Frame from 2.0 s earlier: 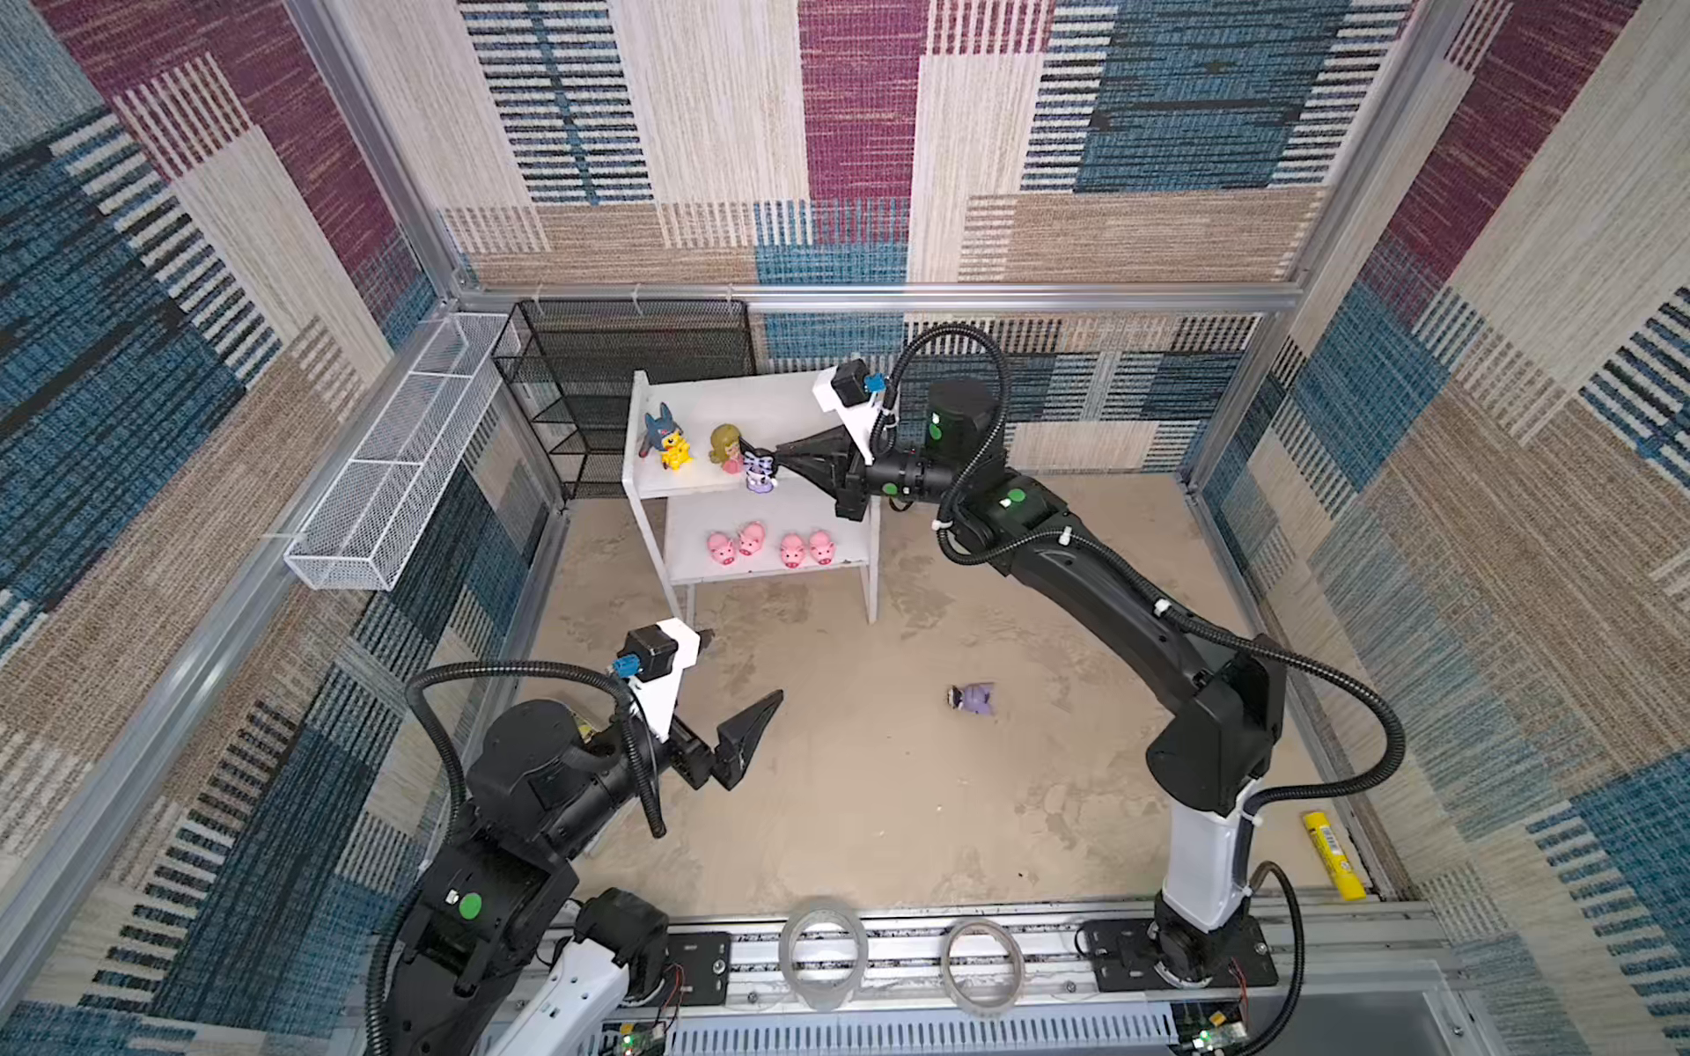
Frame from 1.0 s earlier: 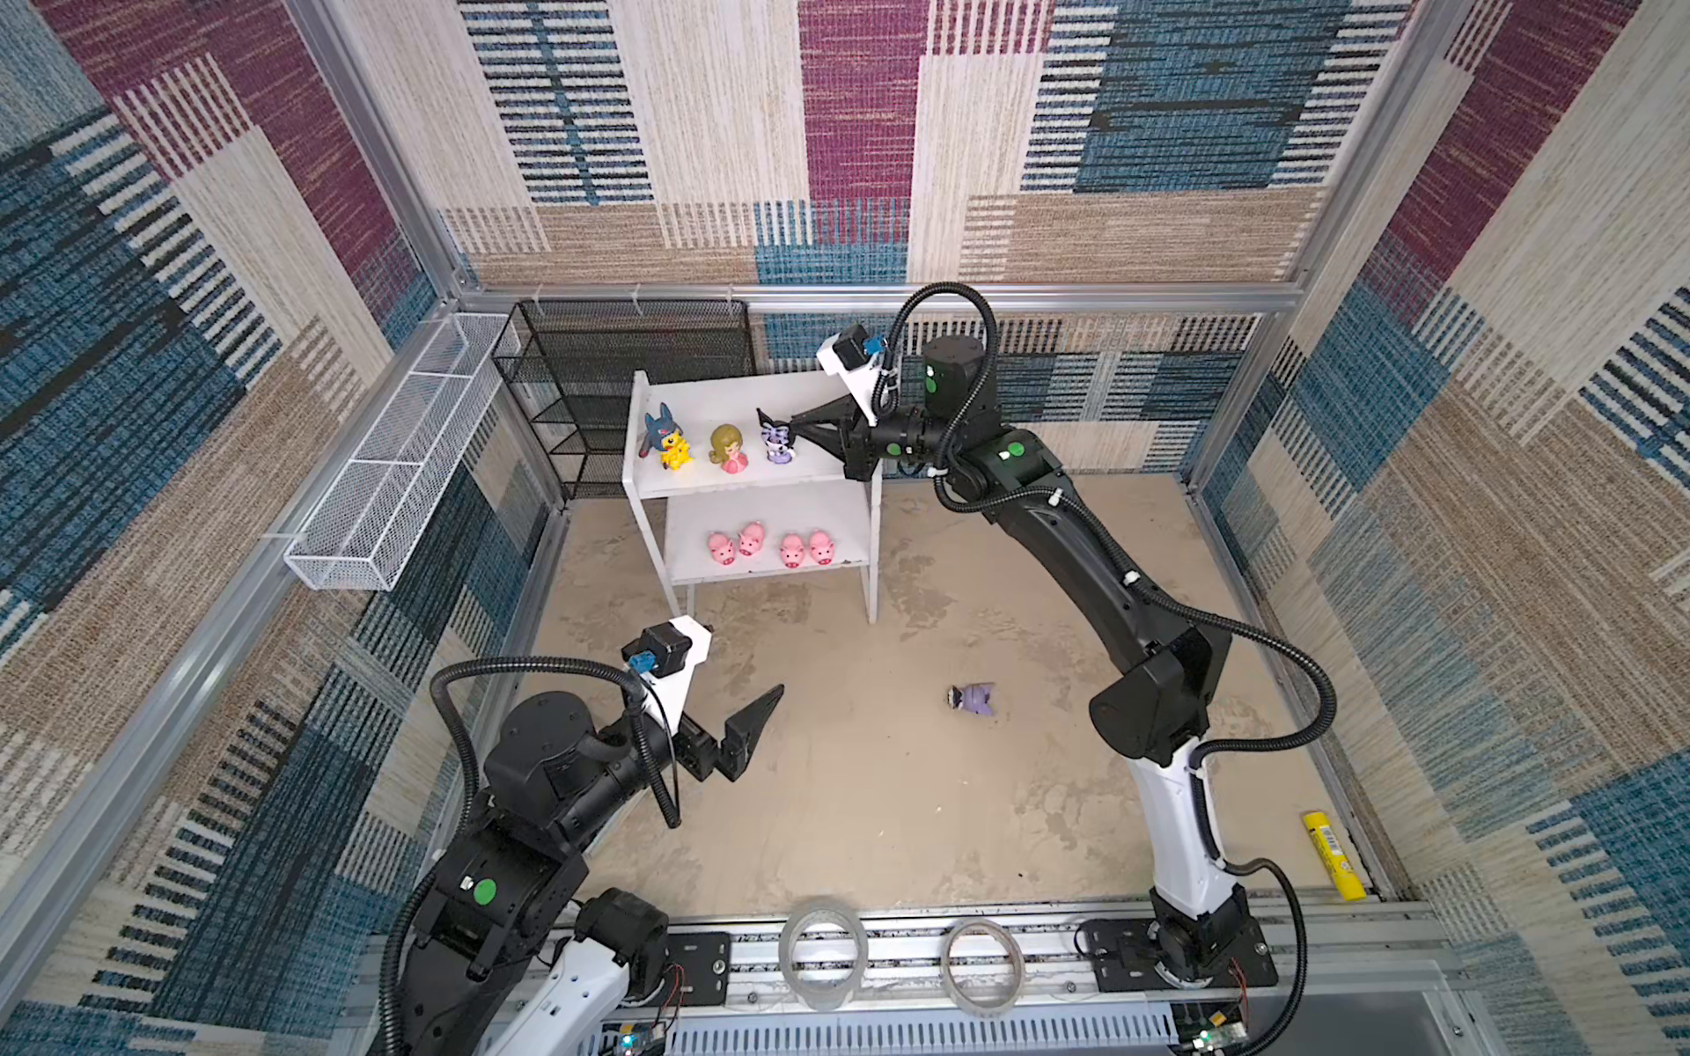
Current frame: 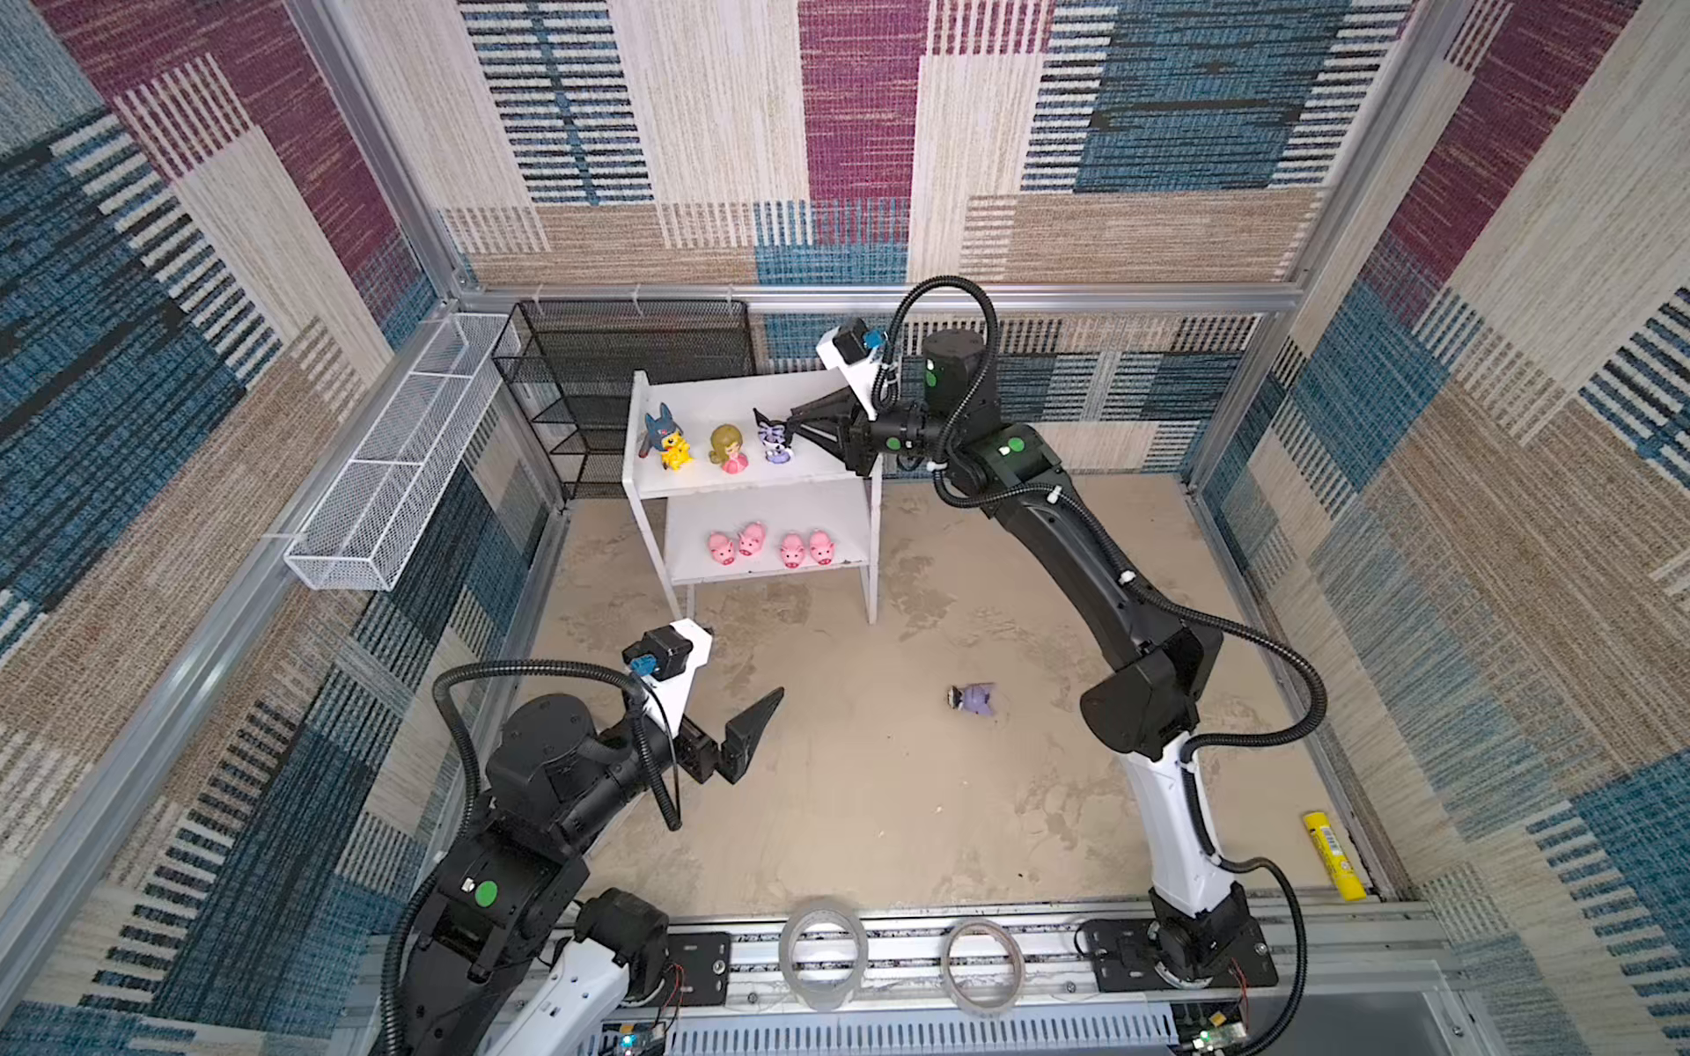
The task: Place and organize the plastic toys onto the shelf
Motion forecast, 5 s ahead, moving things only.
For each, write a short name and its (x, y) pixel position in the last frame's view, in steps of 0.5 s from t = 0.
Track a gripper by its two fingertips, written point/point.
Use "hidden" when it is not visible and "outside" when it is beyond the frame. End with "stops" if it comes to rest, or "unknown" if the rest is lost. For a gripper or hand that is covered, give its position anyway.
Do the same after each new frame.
lavender figurine: (972, 697) (972, 697) (972, 697) (972, 697) (972, 697) (972, 697) (970, 697) (966, 697) (963, 698) (959, 701) (950, 726)
robot's left gripper: (712, 634)/(781, 690) (716, 633)/(784, 687) (728, 616)/(796, 666) (802, 662)/(854, 698) (844, 691)/(897, 726) (845, 683)/(898, 721) stops
robot's right gripper: (788, 422)/(793, 414) (789, 429)/(811, 392) (869, 496)/(918, 444) (962, 644)/(1022, 621) (1001, 702)/(1041, 704) (995, 689)/(1012, 692) (984, 689)/(994, 693) (978, 683)/(984, 687) (975, 671)/(979, 675) stops

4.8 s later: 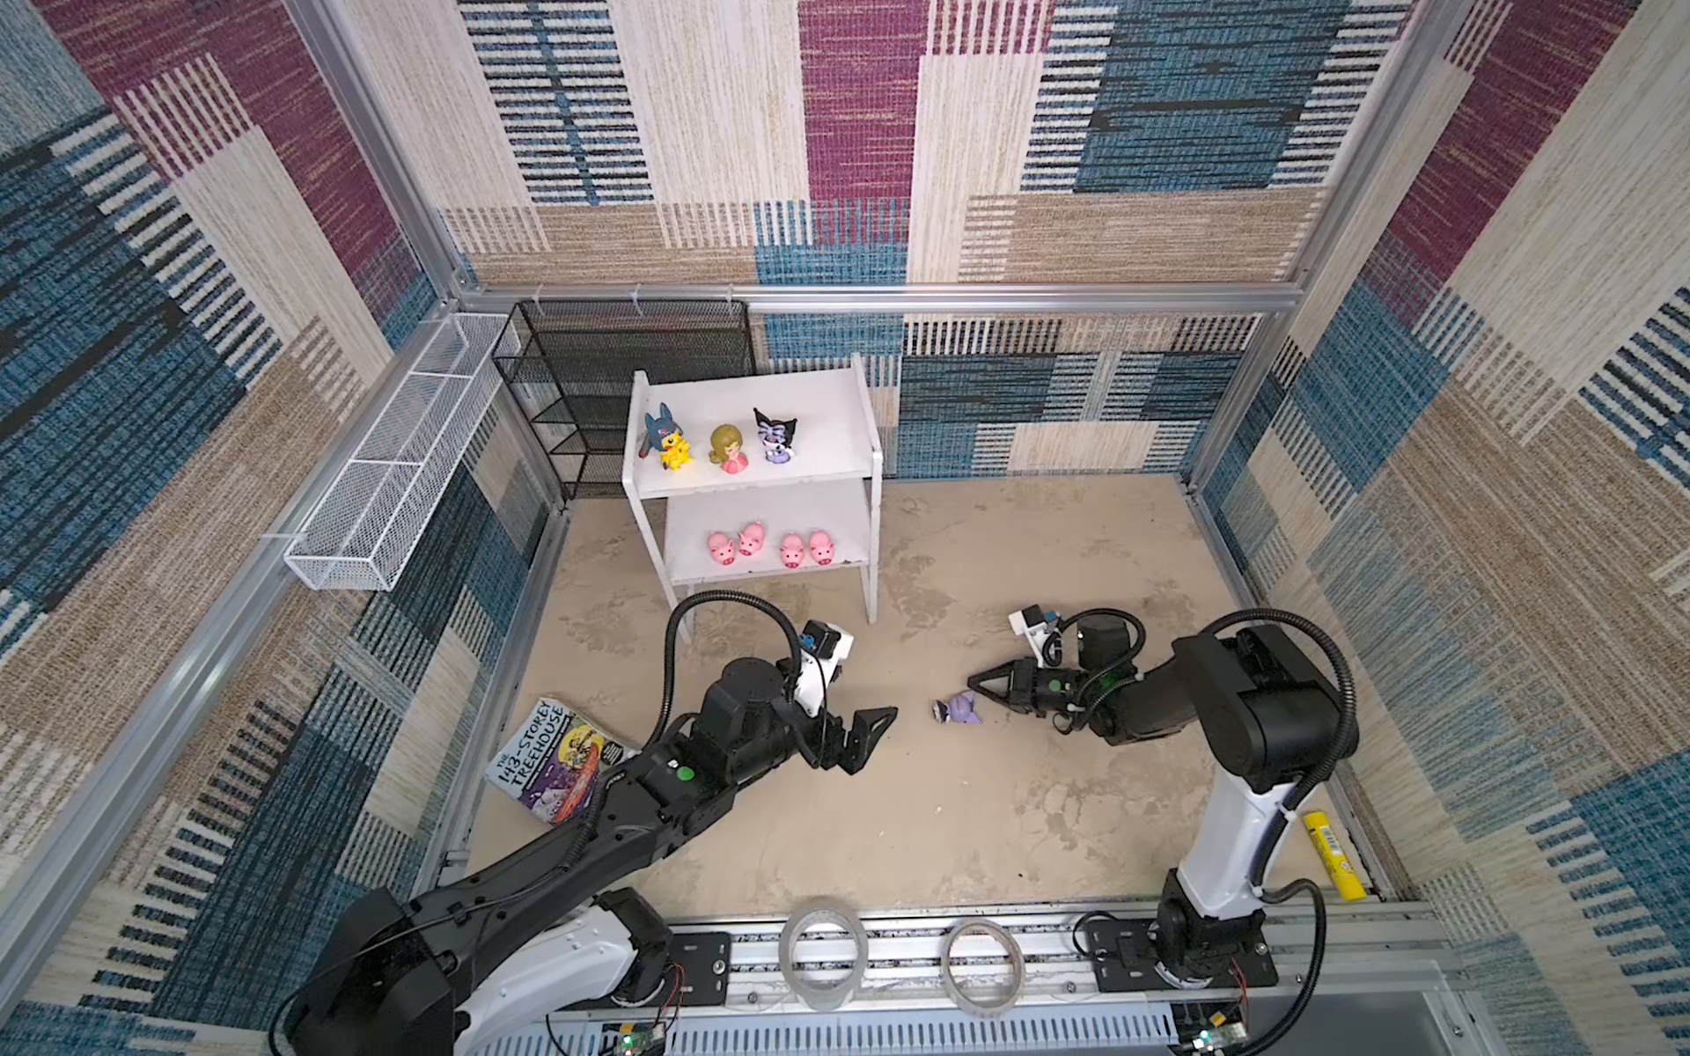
lavender figurine: (956, 710) (940, 750) (928, 788) (924, 800) (921, 800) (918, 801) (915, 803) (905, 818) (890, 816) (873, 790) (869, 795)
robot's left gripper: (840, 672)/(895, 713) (859, 670)/(909, 715) (864, 695)/(913, 740) (869, 750)/(919, 799) (880, 760)/(875, 841) (924, 767)/(898, 833) (916, 788)/(905, 812) (928, 786)/(923, 807) (865, 825)/(863, 850) (862, 794)/(859, 816) (863, 800)/(858, 821)
robot's right gripper: (969, 683)/(970, 683) (968, 660)/(968, 660) (984, 681)/(996, 680) (999, 709)/(1025, 705) (1007, 700)/(1042, 695) (1011, 697)/(1047, 691) (1011, 695)/(1048, 687) (1005, 680)/(1041, 652) (951, 734)/(950, 681) (899, 808)/(883, 737) (885, 834)/(868, 758)

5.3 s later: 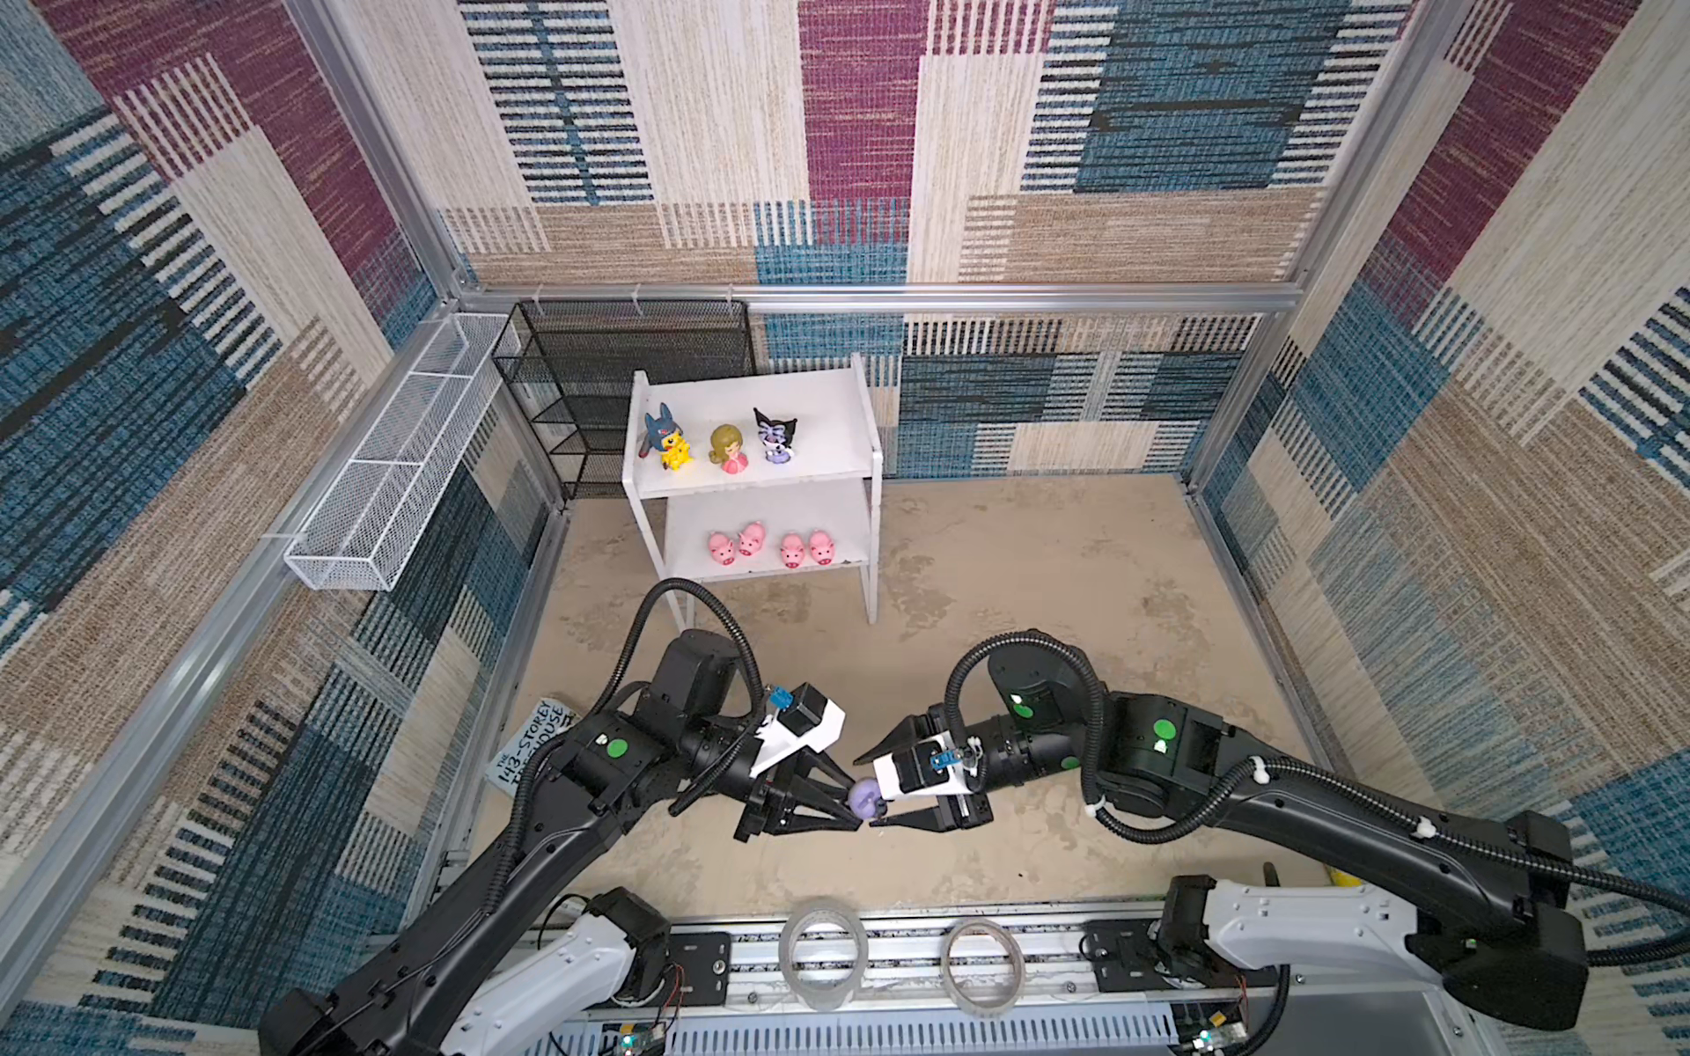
lavender figurine: (866, 797) (862, 797) (853, 724) (842, 674) (835, 671) (835, 673) (837, 686) (839, 695) (837, 690) (843, 641) (855, 510)
robot's left gripper: (862, 801)/(858, 823) (861, 801)/(856, 825) (840, 735)/(848, 827) (775, 657)/(821, 735) (813, 654)/(841, 710) (836, 680)/(841, 692) (845, 699)/(850, 714) (853, 703)/(858, 719) (854, 695)/(859, 710) (840, 666)/(865, 737) (766, 619)/(829, 677)
robot's right gripper: (871, 823)/(857, 766) (863, 815)/(854, 784) (860, 767)/(854, 733) (833, 664)/(832, 632) (829, 685)/(829, 654) (827, 686)/(827, 655) (859, 720)/(859, 651) (844, 728)/(836, 656) (832, 715)/(825, 673) (829, 675)/(826, 644) (841, 507)/(852, 483)

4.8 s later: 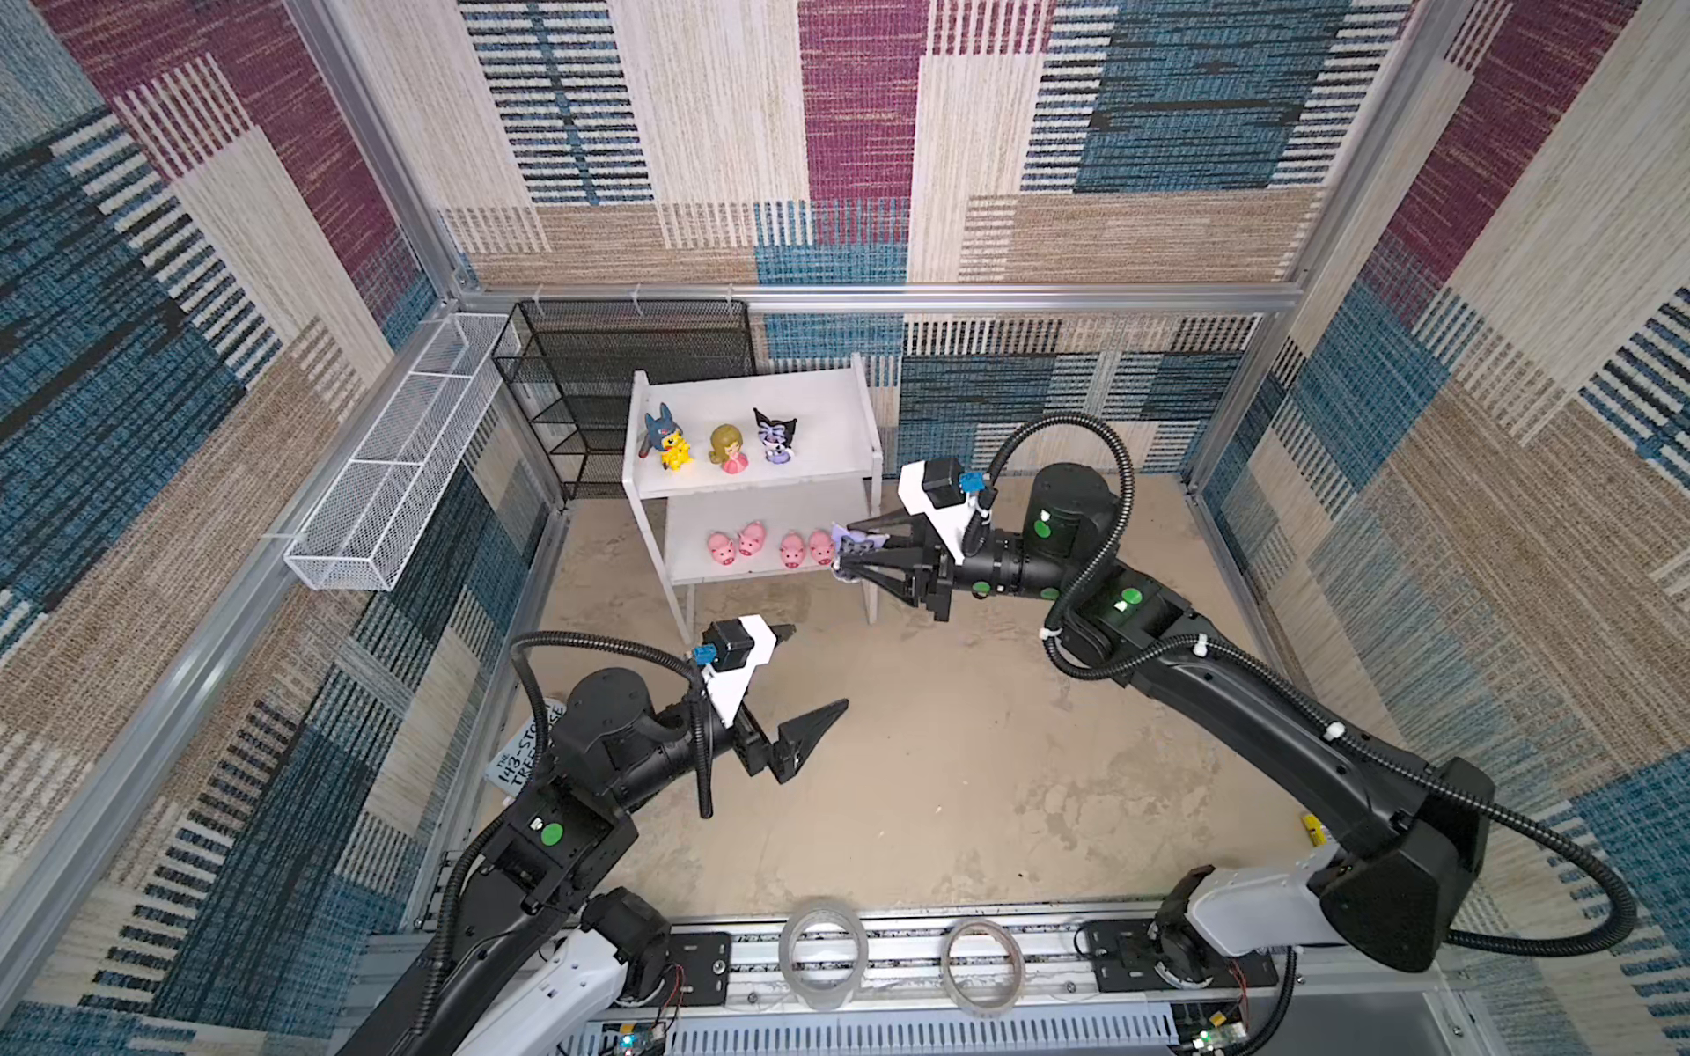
lavender figurine: (855, 549) (852, 440) (841, 431) (835, 426) (835, 427) (832, 428) (827, 430) (818, 428) stops
robot's left gripper: (793, 630)/(845, 700) (743, 620)/(811, 672) (736, 605)/(806, 660) (731, 583)/(804, 639) stops
robot's right gripper: (842, 561)/(848, 534) (831, 445)/(846, 425) (815, 428)/(831, 411) (820, 431)/(837, 416) (818, 437)/(834, 422) (816, 436)/(832, 420) (812, 436)/(832, 417) (812, 435)/(831, 417) (813, 435)/(831, 418) (813, 406)/(837, 384) (829, 441)/(845, 412)

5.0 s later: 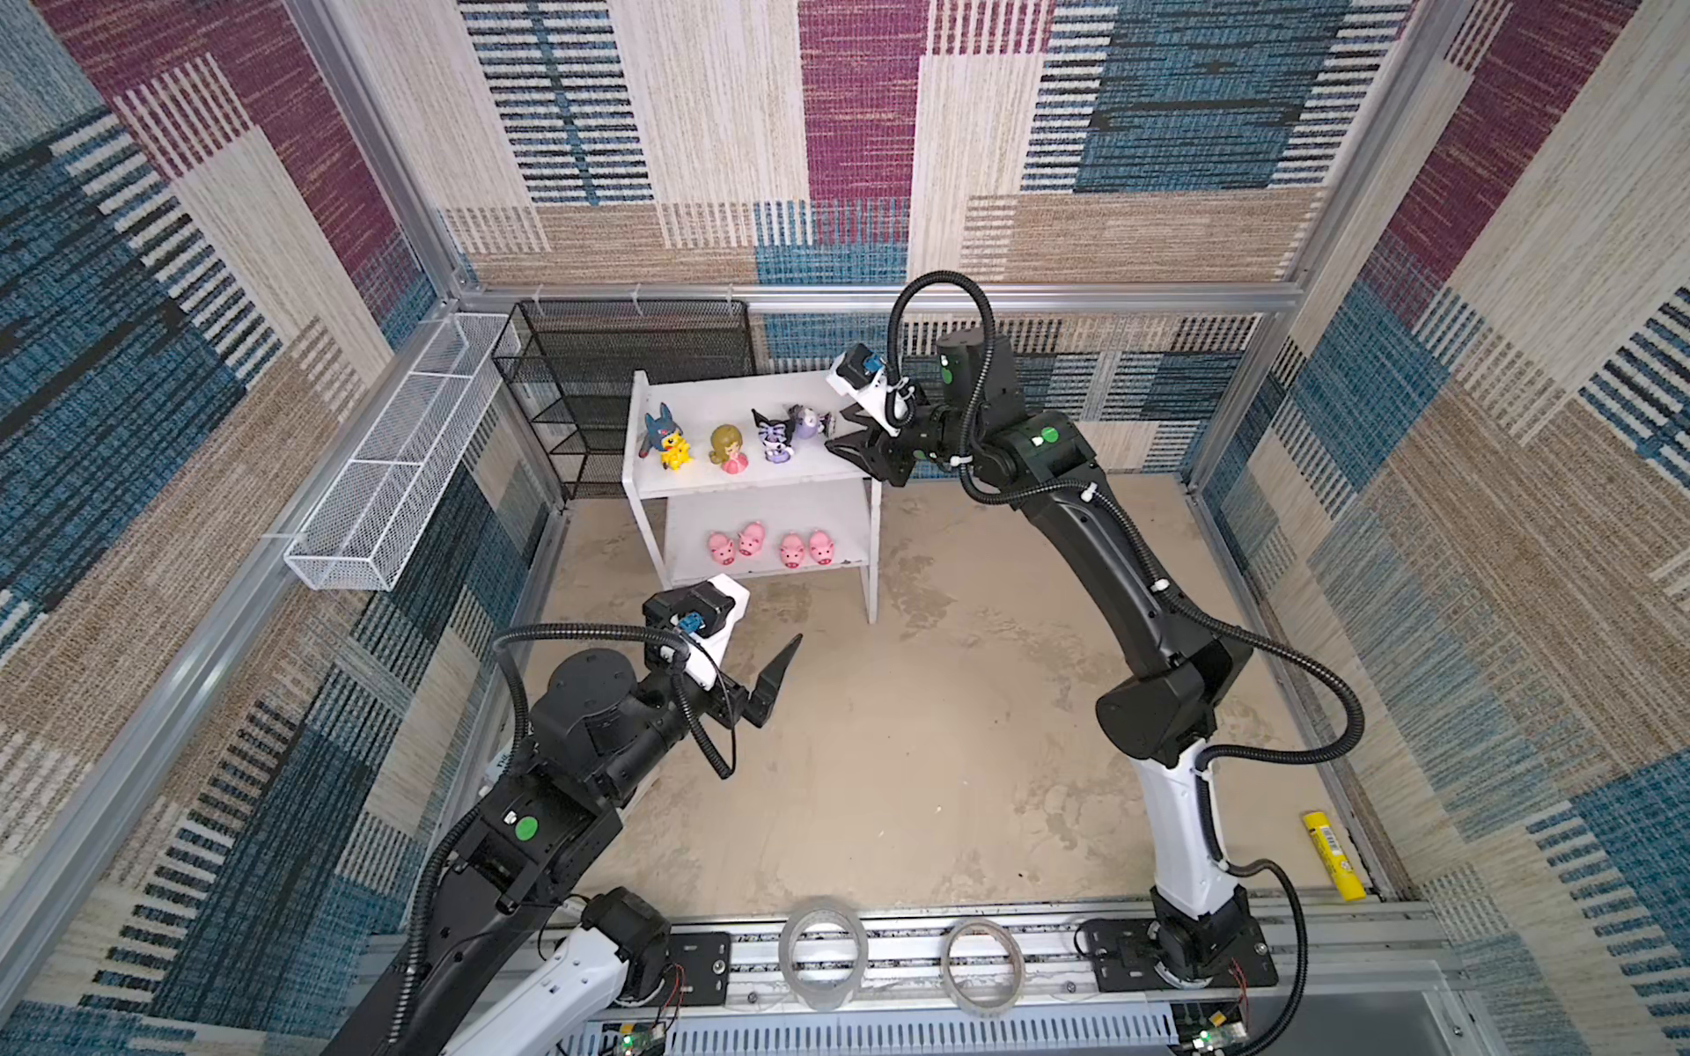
robot's left gripper: (722, 582)/(798, 637) (721, 584)/(797, 638) (718, 584)/(794, 638) (714, 587)/(791, 640) (713, 573)/(792, 628) (718, 567)/(795, 626) (758, 484)/(831, 556) (770, 452)/(839, 529) (787, 374)/(841, 442) (786, 362)/(833, 434) (753, 380)/(815, 455)
robot's right gripper: (829, 444)/(844, 414) (822, 446)/(839, 413) (816, 444)/(833, 408) (813, 443)/(829, 409) (819, 425)/(838, 386) (818, 435)/(842, 363) (843, 451)/(863, 382) (857, 462)/(869, 398) (924, 577)/(944, 499) (946, 628)/(968, 551) (944, 627)/(978, 557)

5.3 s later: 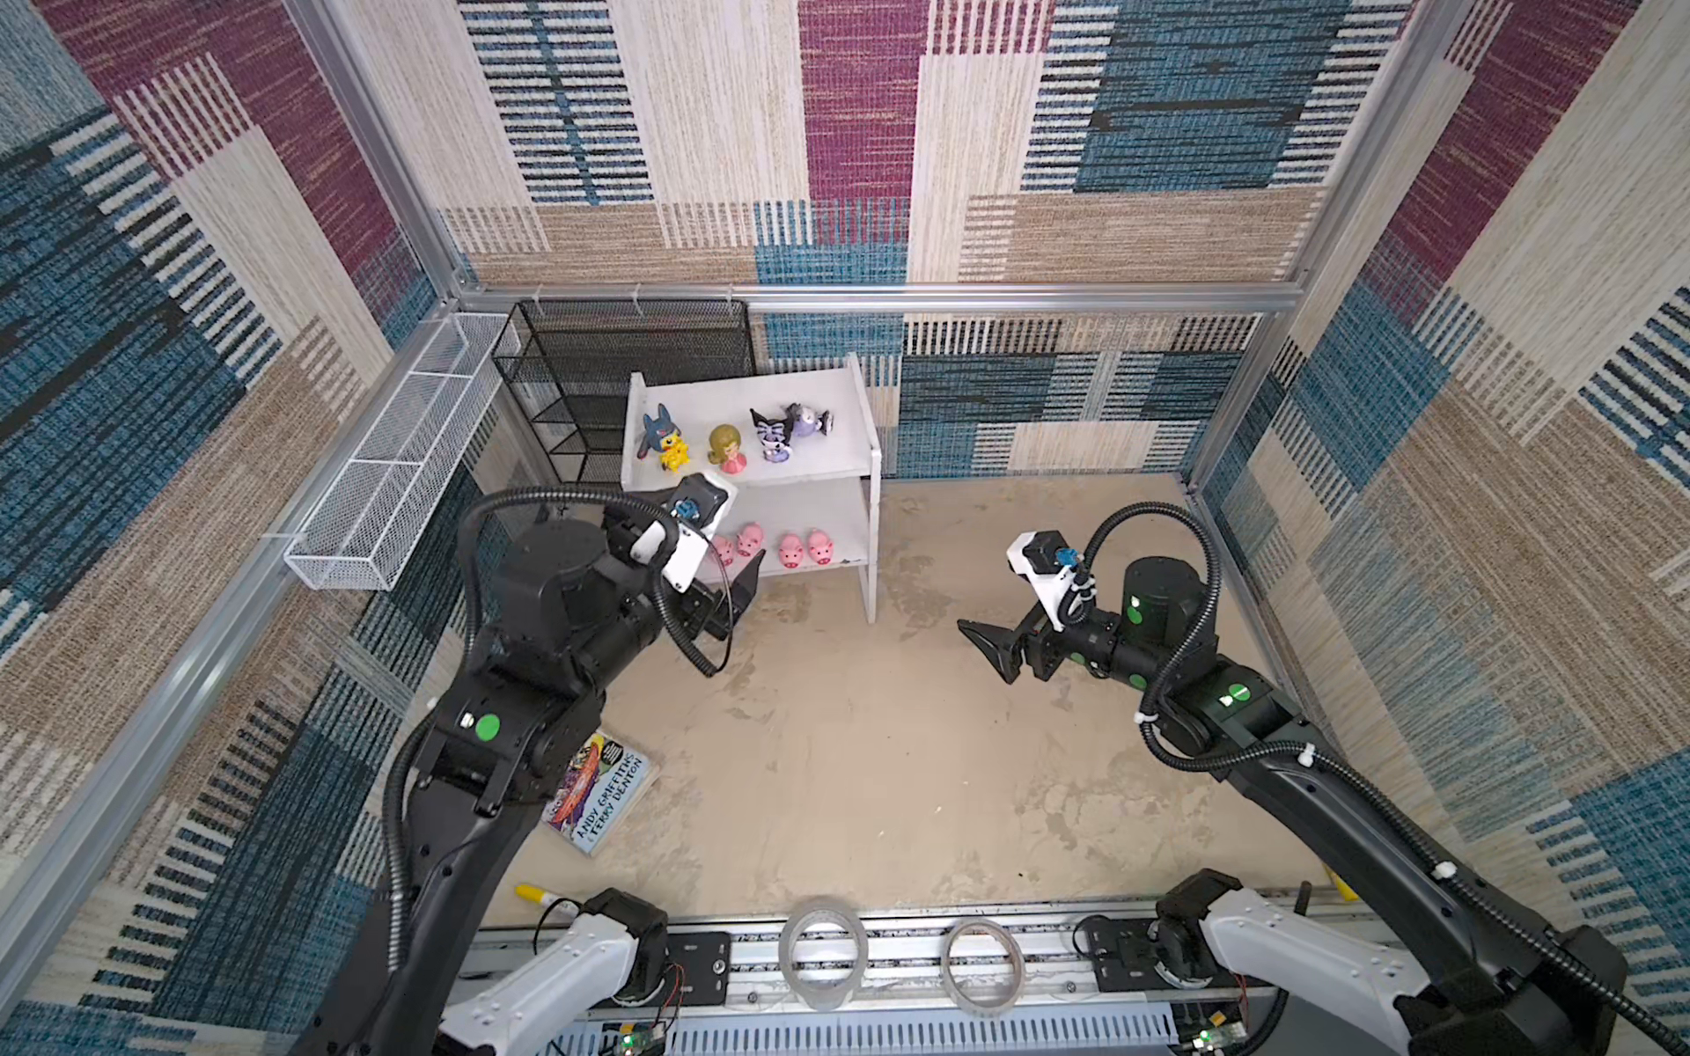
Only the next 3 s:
robot's left gripper: (680, 494)/(761, 553) (596, 628)/(687, 635) (526, 672)/(609, 644) (514, 682)/(584, 653) (575, 673)/(644, 655) (629, 641)/(697, 643) (645, 638)/(711, 640)
robot's right gripper: (960, 623)/(1008, 567) (1013, 637)/(1081, 615) (1087, 618)/(1160, 627) (1102, 635)/(1170, 645) (1096, 616)/(1163, 623) stops

